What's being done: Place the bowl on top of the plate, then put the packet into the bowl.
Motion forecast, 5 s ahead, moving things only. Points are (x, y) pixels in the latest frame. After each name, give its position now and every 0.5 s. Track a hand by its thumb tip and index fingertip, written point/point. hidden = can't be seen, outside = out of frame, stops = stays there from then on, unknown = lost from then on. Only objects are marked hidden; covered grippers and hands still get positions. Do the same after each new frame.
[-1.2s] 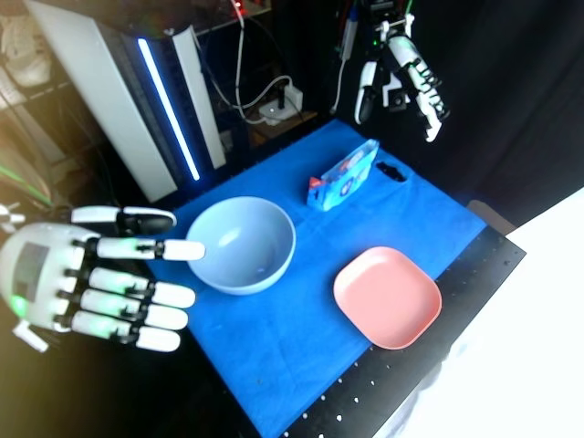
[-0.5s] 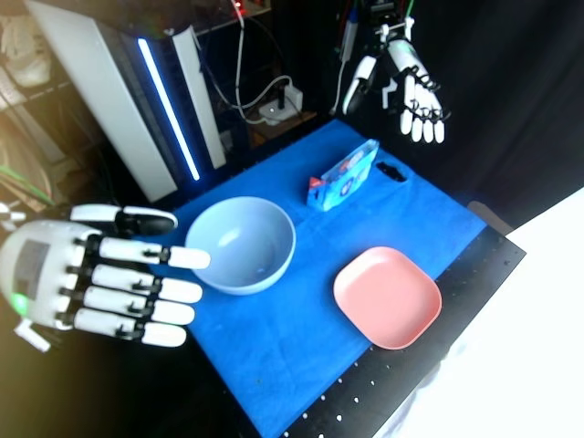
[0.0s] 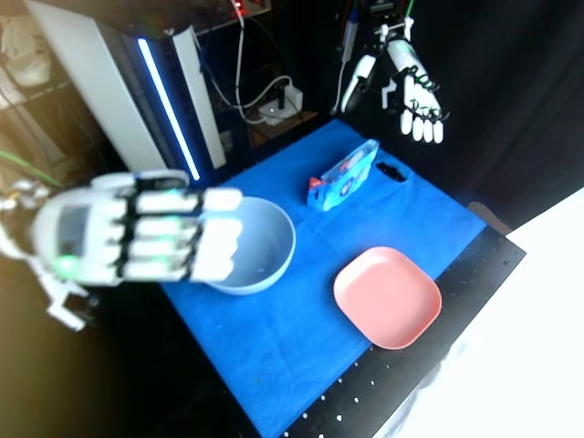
light blue bowl: (241, 245) (242, 246) (244, 247) (247, 250) (254, 258) (261, 266) (276, 253) (333, 249) (380, 248) (390, 264) (406, 270)
pink square plate: (387, 297) (387, 297) (387, 297) (387, 297) (387, 297) (387, 297) (387, 297) (387, 297) (387, 297) (389, 298) (401, 298)
left robot hand: (187, 179)/(241, 197) (196, 192)/(256, 207) (205, 206)/(272, 217) (214, 215)/(280, 224) (225, 219)/(276, 224) (236, 224)/(273, 224) (260, 221)/(295, 226) (308, 222)/(339, 227) (349, 227)/(375, 230) (353, 236)/(381, 241) (348, 217)/(398, 230)
right robot hand: (343, 110)/(405, 132) (342, 112)/(405, 133) (341, 113)/(404, 134) (341, 115)/(404, 134) (341, 116)/(403, 135) (341, 117)/(401, 136) (341, 117)/(401, 136) (341, 118)/(401, 137) stops

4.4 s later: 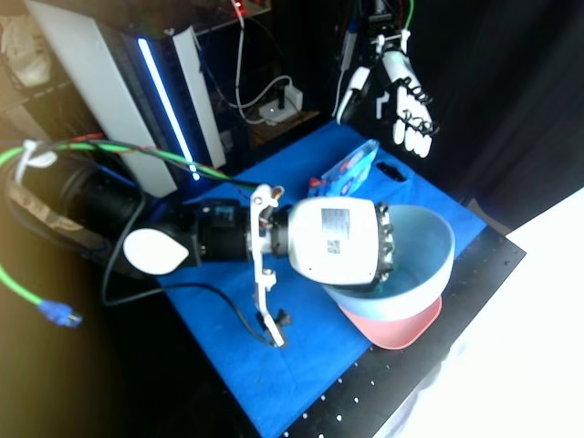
light blue bowl: (387, 263) (403, 269) (418, 275) (431, 280) (431, 280) (431, 280) (431, 280) (431, 279) (429, 278) (428, 287) (428, 287)
pink square plate: (387, 297) (399, 298) (411, 299) (421, 299) stops
blue wipes packet: (344, 175) (344, 175) (344, 175) (344, 175) (344, 176) (351, 176) (386, 178) (437, 197) (442, 251) (433, 270) (433, 272)
left robot hand: (354, 240)/(378, 243) (349, 221)/(395, 232) (344, 202)/(412, 221) (327, 186)/(412, 209) (274, 179)/(350, 199) (249, 177)/(305, 204) (246, 185)/(299, 219) (247, 190)/(299, 223) (250, 192)/(301, 228) (248, 192)/(300, 227) (232, 193)/(279, 234)
right robot hand: (339, 122)/(398, 142) (340, 122)/(399, 141) (341, 122)/(399, 140) (339, 120)/(399, 139) (333, 129)/(384, 154) (348, 160)/(362, 188) (382, 152)/(391, 180) (430, 168)/(450, 200) (427, 233)/(458, 266) (414, 223)/(482, 270) (388, 161)/(471, 189)

